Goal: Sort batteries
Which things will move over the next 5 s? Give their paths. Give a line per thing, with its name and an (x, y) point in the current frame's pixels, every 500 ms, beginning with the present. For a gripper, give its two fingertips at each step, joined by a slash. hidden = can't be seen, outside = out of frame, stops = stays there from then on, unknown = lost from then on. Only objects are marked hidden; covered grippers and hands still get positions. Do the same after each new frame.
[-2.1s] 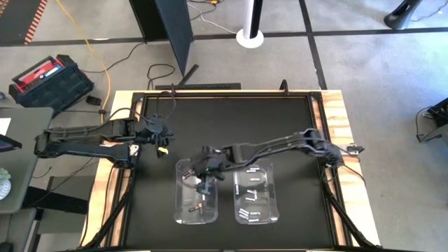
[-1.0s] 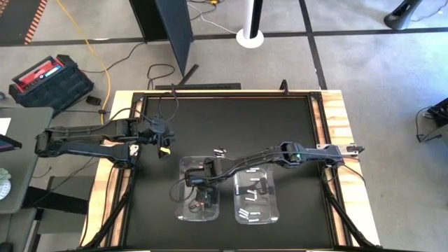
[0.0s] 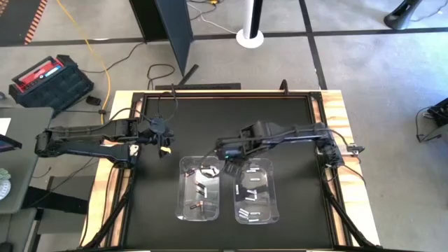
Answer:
clear bin with dark batteries: (198, 188) (198, 188) (198, 188) (198, 188) (198, 188) (198, 188) (198, 189) (198, 189) (198, 189) (198, 192) (197, 198)
left gripper: (160, 157)/(168, 154) (166, 155)/(173, 151) (171, 152)/(179, 148) (182, 148)/(191, 144) (203, 143)/(215, 139) (212, 149)/(226, 146) (213, 154)/(227, 153) (214, 154)/(227, 153) (215, 154)/(227, 152) (217, 155)/(227, 153) (217, 159)/(228, 158)
right gripper: (225, 172)/(235, 176) (241, 164)/(251, 169) (257, 156)/(266, 162) (269, 149)/(278, 155) (274, 145)/(284, 150) (273, 146)/(284, 150) (270, 148)/(281, 152) stops

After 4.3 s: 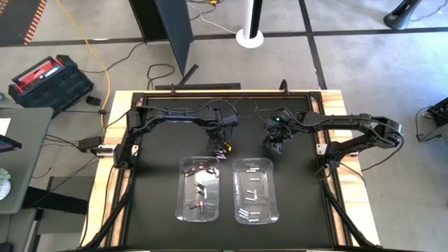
clear bin with dark batteries: (198, 189) (197, 195) (196, 202) (196, 206) stops
left gripper: (216, 153)/(227, 151) (217, 157)/(227, 156) (217, 161)/(228, 161) (217, 163)/(228, 163) (217, 162)/(228, 162) (216, 160)/(228, 160) (216, 158)/(229, 158) (216, 158)/(228, 159) (216, 158)/(228, 159) (218, 156)/(228, 156) (221, 153)/(227, 150)

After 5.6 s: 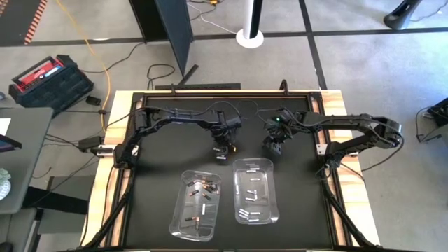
black and copper battery: (223, 149) (225, 150) (218, 141) (211, 168) (203, 196) (199, 213) hidden hidden hidden hidden (206, 216)
left gripper: (221, 153)/(226, 149) (223, 153)/(227, 150) (216, 142)/(221, 139) (209, 170)/(214, 167) (201, 197)/(206, 195) (199, 214)/(203, 213) (202, 216)/(207, 213) (201, 217)/(209, 214) (201, 217)/(209, 214) (202, 199)/(211, 196) (203, 160)/(211, 156)

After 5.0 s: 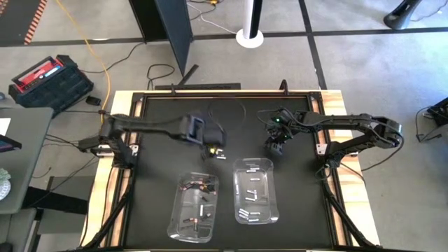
white battery: (218, 149) (218, 149) (218, 149) (218, 149) (218, 149) (218, 150) (218, 150) (218, 150) (217, 150) (215, 153) (225, 169)
left gripper: (203, 160)/(211, 156) (196, 153)/(206, 149) (201, 154)/(211, 151) (207, 156)/(216, 150) (212, 158)/(220, 150) (215, 155)/(220, 148) (216, 153)/(220, 148) (216, 153)/(220, 148) (215, 153)/(219, 149) (213, 155)/(218, 152) (223, 171)/(228, 168)

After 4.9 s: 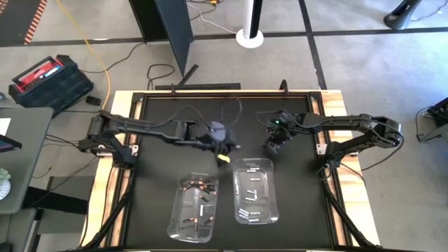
white battery: (220, 164) (241, 188) (248, 202) (248, 202) (248, 202) (249, 196) stops
left gripper: (218, 166)/(223, 163) (239, 190)/(244, 187) (246, 204)/(251, 201) (245, 204)/(251, 200) (244, 205)/(252, 200) (246, 200)/(255, 197) (230, 180)/(239, 176) (208, 158)/(218, 155) (197, 155)/(206, 152) (201, 158)/(210, 154) (208, 161)/(217, 156)

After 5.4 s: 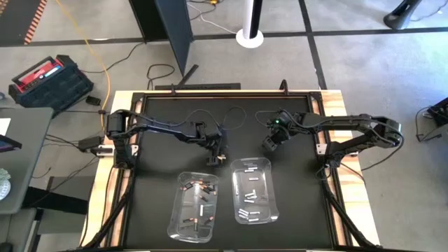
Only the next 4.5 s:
black and copper battery: (220, 155) (220, 158) (219, 159) (220, 157) (216, 151) (209, 143) (202, 158) (194, 173) (188, 182) (189, 185)
white battery: (221, 157) (222, 162) (226, 176) (227, 180) stops
left gripper: (212, 164)/(221, 156) (214, 164)/(221, 156) (216, 162)/(221, 157) (217, 159)/(221, 156) (213, 153)/(218, 150) (207, 145)/(212, 142) (200, 159)/(204, 156) (192, 174)/(197, 171) (182, 179)/(190, 176) (174, 168)/(183, 165)
right gripper: (263, 146)/(272, 151) (263, 146)/(272, 151) (263, 146)/(272, 151) (263, 146)/(272, 151) (272, 145)/(280, 151) (286, 144)/(293, 151) (296, 149)/(300, 153) (286, 158)/(291, 165) (274, 172)/(281, 185) (265, 186)/(270, 202)

